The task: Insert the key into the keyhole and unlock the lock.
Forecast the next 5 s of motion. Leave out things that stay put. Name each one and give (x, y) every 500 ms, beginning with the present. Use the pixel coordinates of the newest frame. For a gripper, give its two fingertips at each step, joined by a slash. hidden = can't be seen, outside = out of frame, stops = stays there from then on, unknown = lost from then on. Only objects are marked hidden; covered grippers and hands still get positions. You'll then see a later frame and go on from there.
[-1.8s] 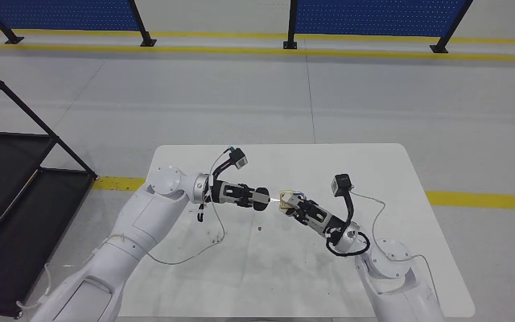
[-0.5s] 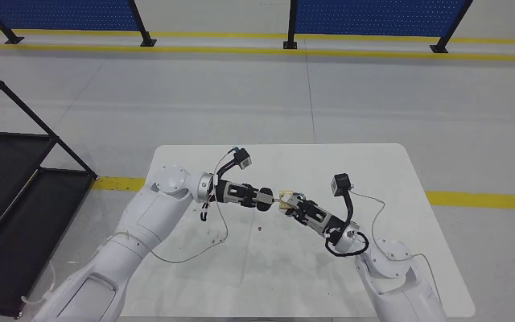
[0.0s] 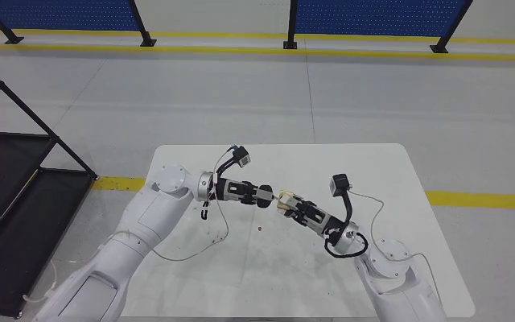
robot's left gripper: (274, 197)/(274, 197) (275, 200)/(275, 199) (275, 200)/(275, 200) (268, 200)/(265, 190) (264, 200)/(257, 184) (268, 202)/(263, 184) (274, 198)/(272, 186) (275, 198)/(275, 193) (274, 200)/(273, 196) stops

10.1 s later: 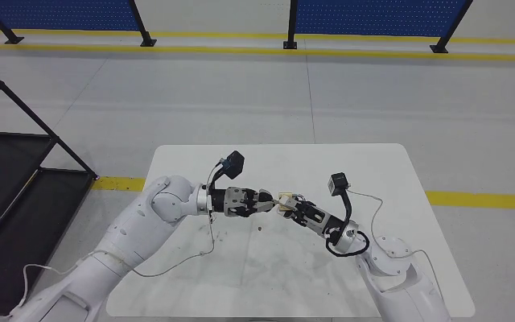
silver key: (278, 201) (278, 201) (278, 201) (278, 202) (278, 202) (278, 202) (278, 202) (278, 202) (278, 202) (281, 210) (286, 223)
brass padlock: (290, 203) (290, 203) (290, 203) (291, 203) (291, 203) (291, 203) (291, 203) (291, 203) (291, 204) (293, 210) (296, 221)
robot's left gripper: (275, 204)/(275, 204) (276, 203)/(276, 203) (277, 203)/(277, 203) (277, 202)/(277, 203) (277, 203)/(277, 203) (277, 203)/(277, 203) (278, 202)/(278, 203) (265, 179)/(272, 213) (221, 157)/(238, 200) stops
robot's right gripper: (279, 200)/(279, 200) (279, 200)/(279, 200) (279, 200)/(279, 200) (279, 200)/(279, 200) (279, 200)/(279, 200) (279, 200)/(279, 200) (279, 200)/(279, 200) (279, 200)/(279, 200) (279, 200)/(279, 200) (281, 200)/(281, 200) (286, 220)/(287, 221)

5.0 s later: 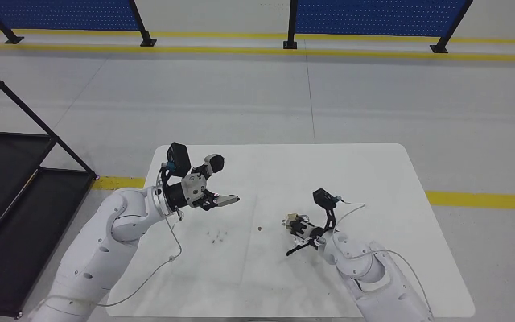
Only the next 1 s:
silver key: (286, 223) (291, 229) (280, 231)
brass padlock: (296, 221) (299, 227) (290, 234)
robot's right gripper: (286, 220)/(287, 221) (291, 227)/(291, 227) (282, 229)/(293, 233)

